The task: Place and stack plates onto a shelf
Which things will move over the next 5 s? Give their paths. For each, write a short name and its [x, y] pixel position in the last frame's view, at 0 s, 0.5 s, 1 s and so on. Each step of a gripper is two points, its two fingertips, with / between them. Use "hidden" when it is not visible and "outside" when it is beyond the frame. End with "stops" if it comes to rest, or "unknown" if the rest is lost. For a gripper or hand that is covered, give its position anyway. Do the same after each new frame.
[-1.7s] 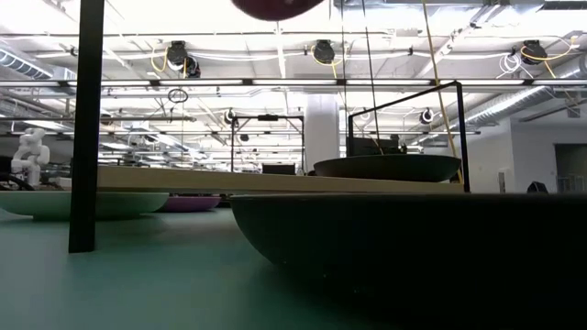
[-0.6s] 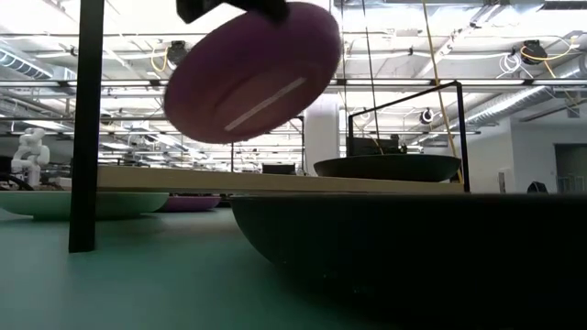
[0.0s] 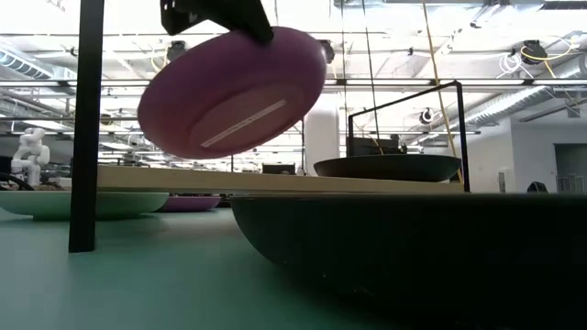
purple plate: [232, 93] [232, 105] [233, 117] [232, 120] [229, 124] [224, 133] [221, 141] [218, 148] stops
robot's left gripper: [268, 42]/[268, 41] [264, 72]/[265, 70] [274, 78]/[275, 76] [273, 78]/[275, 75] [267, 91]/[268, 89] [250, 108]/[252, 106] [253, 108]/[262, 97] [274, 22]/[280, 7] outside outside outside
robot's right gripper: outside outside outside outside outside outside outside [423, 20]/[412, 27] [426, 63]/[425, 63] [487, 108]/[487, 108] [496, 148]/[496, 148]

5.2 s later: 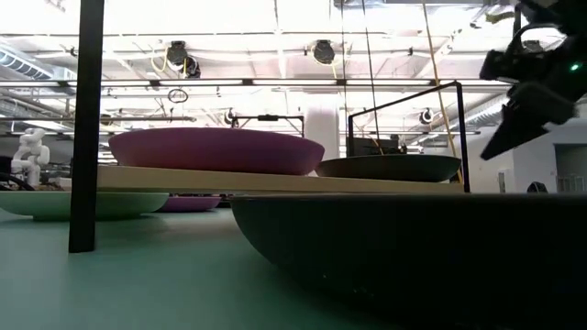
robot's left gripper: outside outside outside outside outside outside outside outside [186, 11]/[188, 2] [146, 55]/[149, 50] [87, 93]/[89, 90]
robot's right gripper: [476, 153]/[476, 153] [449, 173]/[449, 173] [434, 170]/[434, 170] [431, 166]/[431, 166] [431, 166]/[431, 166] [431, 160]/[431, 160] [441, 153]/[441, 153] [442, 148]/[442, 148] [442, 119]/[442, 119] [440, 88]/[440, 88] [441, 81]/[441, 81]

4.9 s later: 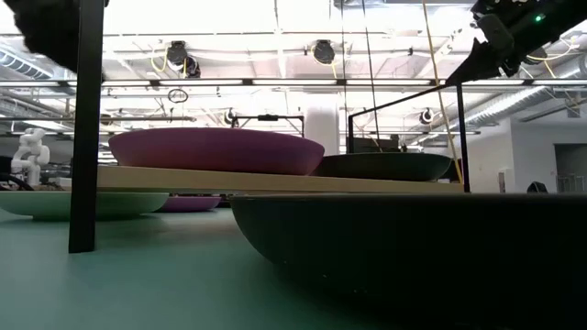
light green plate: [80, 204] [80, 204] [80, 204] [80, 204] [73, 180] [64, 149] [105, 86] [148, 34] [186, 17] [211, 15] [233, 6]
robot's left gripper: [99, 87]/[102, 84] [20, 152]/[10, 153] [15, 178]/outside [10, 204]/outside [4, 208]/[2, 209] [34, 148]/[33, 149] [74, 84]/[73, 84] [112, 23]/[112, 23] outside outside outside
robot's right gripper: [442, 82]/[442, 82] [439, 78]/[439, 78] [439, 78]/[439, 78] [439, 78]/[439, 78] [439, 78]/[439, 78] [438, 78]/[438, 78] [423, 50]/[423, 50] [397, 31]/[397, 31] outside outside outside

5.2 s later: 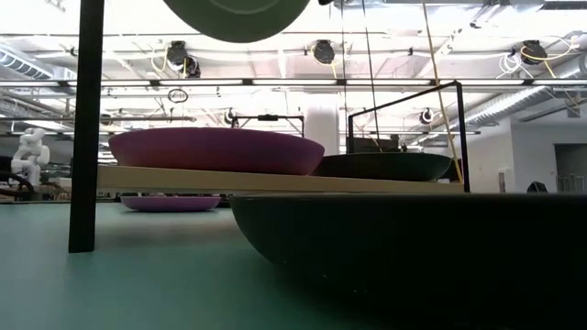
light green plate: [237, 5] [247, 4] [260, 2] [267, 6] [289, 29] [308, 39] [321, 54] [329, 63] [347, 90] [358, 106] [364, 115]
robot's left gripper: outside outside outside outside outside outside outside [203, 8]/outside stops
robot's right gripper: outside outside outside outside outside [346, 7]/[346, 7] [351, 33]/[351, 33] [355, 42]/[355, 42] [376, 70]/[376, 70] [393, 108]/[392, 108] [401, 120]/[400, 120]

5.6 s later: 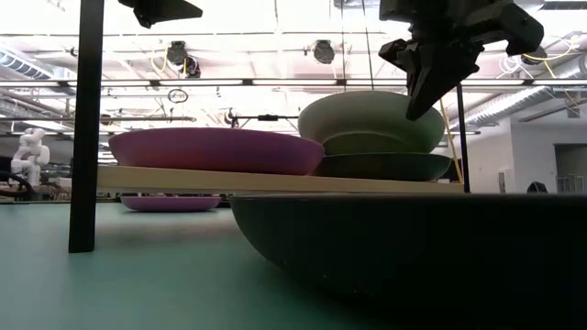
light green plate: [371, 126] [373, 133] [375, 139] [376, 145] [376, 151] stops
robot's left gripper: [202, 12]/outside [202, 13]/outside [201, 15]/outside [201, 17]/outside [201, 17]/[199, 0] [201, 17]/outside [200, 17]/[198, 0] [200, 18]/[198, 1] [200, 19]/[198, 3] [199, 22]/[198, 6] [196, 29]/[197, 16]
robot's right gripper: [405, 122]/[405, 122] [412, 124]/[411, 124] [424, 151]/[424, 151] [412, 145]/[403, 143] [396, 130]/[387, 128] [370, 153]/[370, 152] [356, 172]/[356, 172] [345, 162]/[345, 162] [337, 148]/[337, 148] [354, 66]/[354, 66] [382, 16]/[382, 16]

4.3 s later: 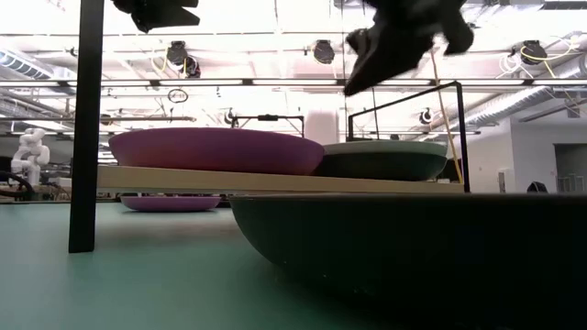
robot's left gripper: [200, 20]/[197, 4] [196, 29]/[197, 16] [195, 31]/[197, 17] [192, 39]/[194, 26] [180, 61]/[187, 56] [187, 79]/[197, 77] [188, 82]/[198, 78] [194, 95]/[204, 95] [207, 88]/[216, 87] [211, 83]/[220, 81] [213, 83]/[221, 80]
robot's right gripper: [344, 99]/[344, 99] [371, 19]/[371, 19] [388, 12]/[388, 12] [389, 14]/[389, 14] [389, 14]/[389, 14] outside [444, 5]/[444, 5] [459, 49]/[459, 49] [456, 69]/[456, 69] [445, 112]/[445, 112] [432, 129]/[432, 129]

